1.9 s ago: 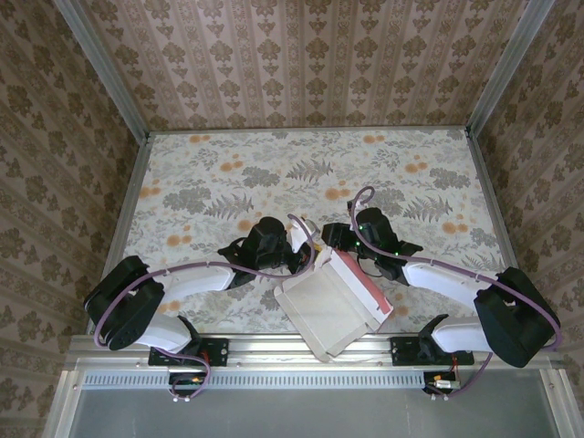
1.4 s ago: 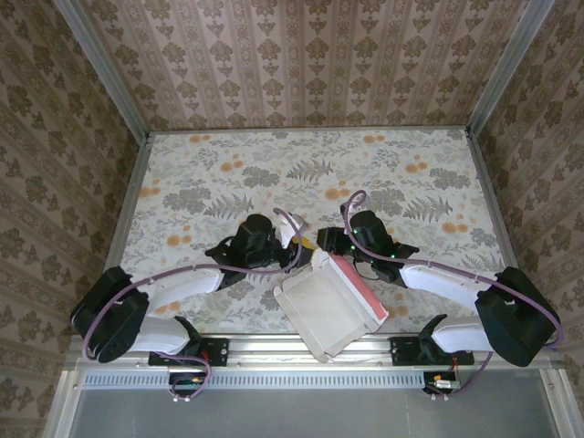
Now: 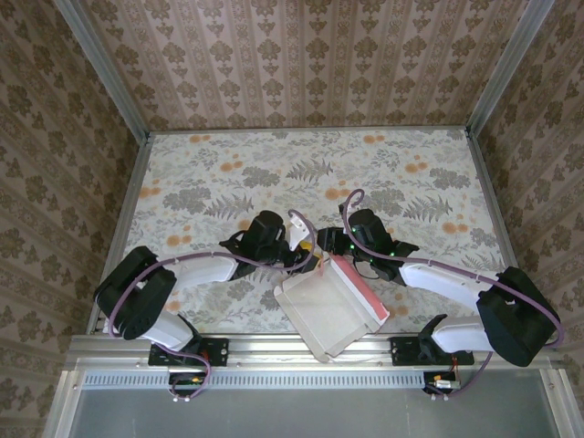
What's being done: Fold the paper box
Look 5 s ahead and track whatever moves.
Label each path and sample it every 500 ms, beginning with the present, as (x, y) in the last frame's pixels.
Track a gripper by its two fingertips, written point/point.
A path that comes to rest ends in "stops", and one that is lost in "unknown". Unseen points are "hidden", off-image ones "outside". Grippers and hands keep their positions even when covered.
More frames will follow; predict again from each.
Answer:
pink and white paper box: (332, 303) (335, 303) (337, 303) (337, 303) (337, 302) (336, 300) (331, 282) (323, 264) (314, 259) stops
robot's left gripper: (313, 249)/(320, 259) (319, 250)/(325, 259) (322, 249)/(328, 257) (326, 252)/(330, 257) (327, 251)/(329, 253) (325, 249)/(326, 250) (312, 238)/(314, 240) (291, 226)/(294, 227) (270, 229)/(274, 229) (264, 235)/(275, 236) (281, 262)/(294, 265)
robot's right gripper: (319, 235)/(329, 235) (319, 235)/(328, 235) (319, 235)/(327, 235) (319, 235)/(328, 235) (320, 234)/(327, 235) (320, 234)/(328, 234) (332, 224)/(344, 227) (362, 232)/(375, 235) (362, 244)/(370, 246) (354, 255)/(360, 257) (345, 249)/(350, 251)

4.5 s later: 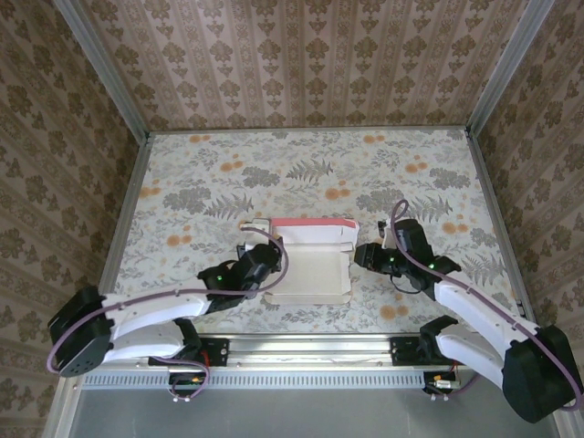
robot's left gripper: (264, 235)/(276, 236) (282, 262)/(295, 265) (288, 274)/(300, 276) (288, 282)/(299, 283) (291, 283)/(302, 284) (292, 283)/(303, 284) stops
robot's right gripper: (354, 255)/(360, 257) (345, 249)/(351, 251) (345, 246)/(351, 249) (349, 239)/(355, 242) (349, 242)/(354, 245) (351, 239)/(357, 243) (342, 237)/(348, 240) (333, 236)/(339, 238) (344, 235)/(352, 237) (355, 215)/(367, 215) (354, 218)/(363, 218)

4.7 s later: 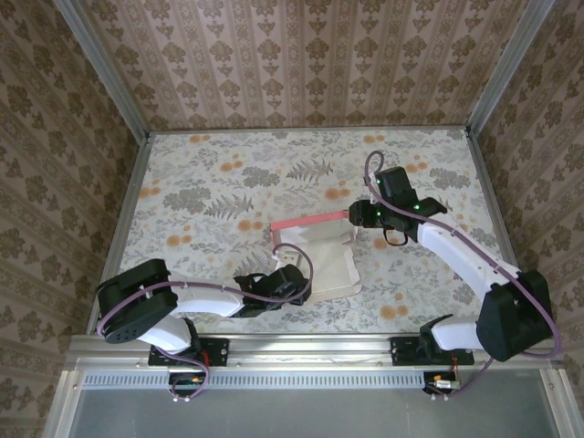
pink and white paper box: (316, 255) (316, 255) (317, 255) (318, 255) (316, 258) (306, 262) (295, 266) (293, 269) stops
robot's left gripper: (296, 283)/(307, 285) (297, 283)/(307, 285) (299, 283)/(310, 285) (302, 283)/(312, 285) (298, 283)/(308, 284) (278, 246)/(290, 248) (272, 229)/(286, 230) (293, 216)/(305, 219) (300, 213)/(311, 216) stops
robot's right gripper: (353, 214)/(364, 214) (355, 218)/(362, 217) (352, 222)/(354, 222) (350, 230)/(351, 229) (348, 234)/(349, 234) (327, 231)/(328, 231) (314, 234)/(315, 233) (312, 234)/(312, 234) (311, 235)/(311, 235) (309, 237)/(312, 235) (320, 244)/(326, 240)

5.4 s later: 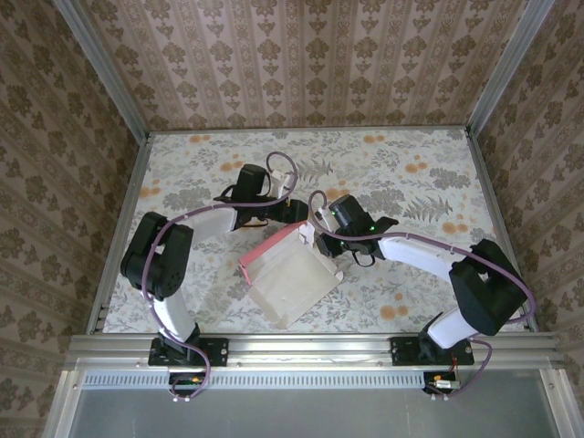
pink and white paper box: (290, 272) (287, 271) (284, 271) (278, 266) (280, 264) (282, 263) (283, 263) (283, 263) (282, 259) (279, 253) (277, 251)
robot's left gripper: (304, 212)/(312, 213) (306, 214)/(313, 215) (309, 215)/(315, 216) (311, 216)/(316, 216) (312, 214)/(316, 214) (312, 213)/(316, 213) (312, 205)/(319, 206) (298, 199)/(309, 205) (298, 213)/(310, 223) (303, 207)/(314, 217) (302, 209)/(312, 221)
robot's right gripper: (320, 244)/(326, 240) (316, 238)/(322, 234) (305, 240)/(312, 235) (301, 235)/(309, 230) (303, 227)/(307, 225) (306, 223)/(308, 222) (302, 227)/(313, 222) (317, 241)/(342, 234) (337, 245)/(365, 241) (339, 249)/(368, 245) (339, 250)/(368, 246)

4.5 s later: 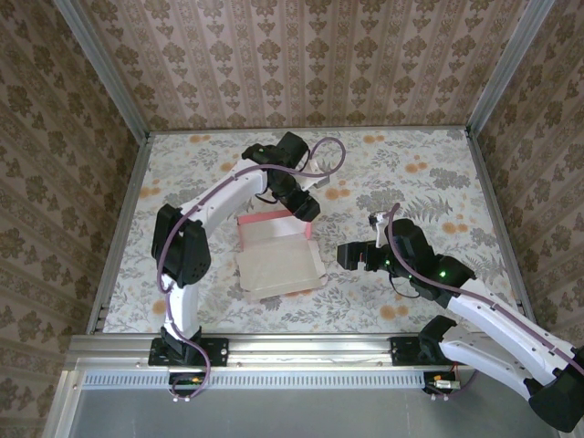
pink and white paper box: (279, 253) (277, 251) (275, 250) (275, 250) (275, 250) (275, 251) (277, 254) (278, 252) (284, 245) (295, 240) (296, 239)
robot's left gripper: (303, 207)/(314, 217) (302, 209)/(312, 221) (303, 205)/(311, 218) (308, 205)/(314, 222) (313, 217)/(316, 231) (310, 219)/(312, 232) (311, 223)/(312, 231) (304, 216)/(306, 223) (282, 199)/(287, 200) (277, 208)/(282, 205) (270, 202)/(280, 195)
robot's right gripper: (339, 249)/(368, 245) (339, 250)/(368, 246) (340, 253)/(368, 250) (339, 254)/(367, 250) (339, 254)/(367, 250) (339, 254)/(367, 250) (339, 254)/(368, 250) (338, 255)/(367, 252) (332, 251)/(358, 256) (323, 239)/(340, 243) (328, 235)/(330, 235)

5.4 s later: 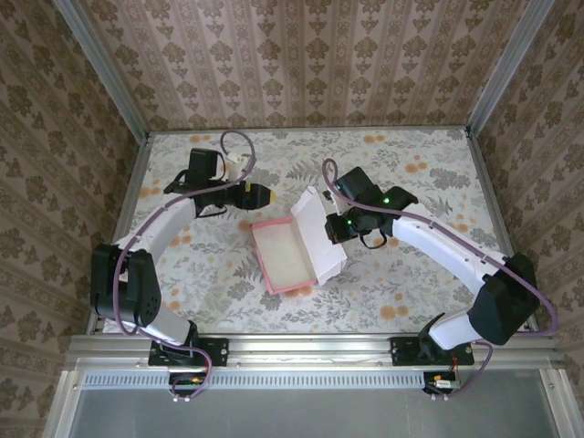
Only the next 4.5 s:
pink and white paper box: (299, 245) (302, 258) (305, 271) (305, 269) (310, 266) (313, 266) (308, 269) (309, 268) (310, 268) (317, 257)
robot's left gripper: (262, 194)/(274, 197) (285, 208)/(293, 217) (293, 221)/(297, 228) (296, 226)/(298, 229) (295, 224)/(295, 225) (284, 232)/(284, 233) (280, 231)/(280, 231) (280, 232)/(280, 232) (280, 233)/(281, 233) (284, 223)/(285, 223)
robot's right gripper: (330, 233)/(331, 232) (334, 244)/(334, 244) (334, 246)/(334, 246) (334, 244)/(335, 244) (333, 240)/(349, 230) (357, 242)/(378, 239) (350, 251)/(363, 249) (348, 256)/(357, 254) (353, 254)/(356, 254) (357, 238)/(358, 238)

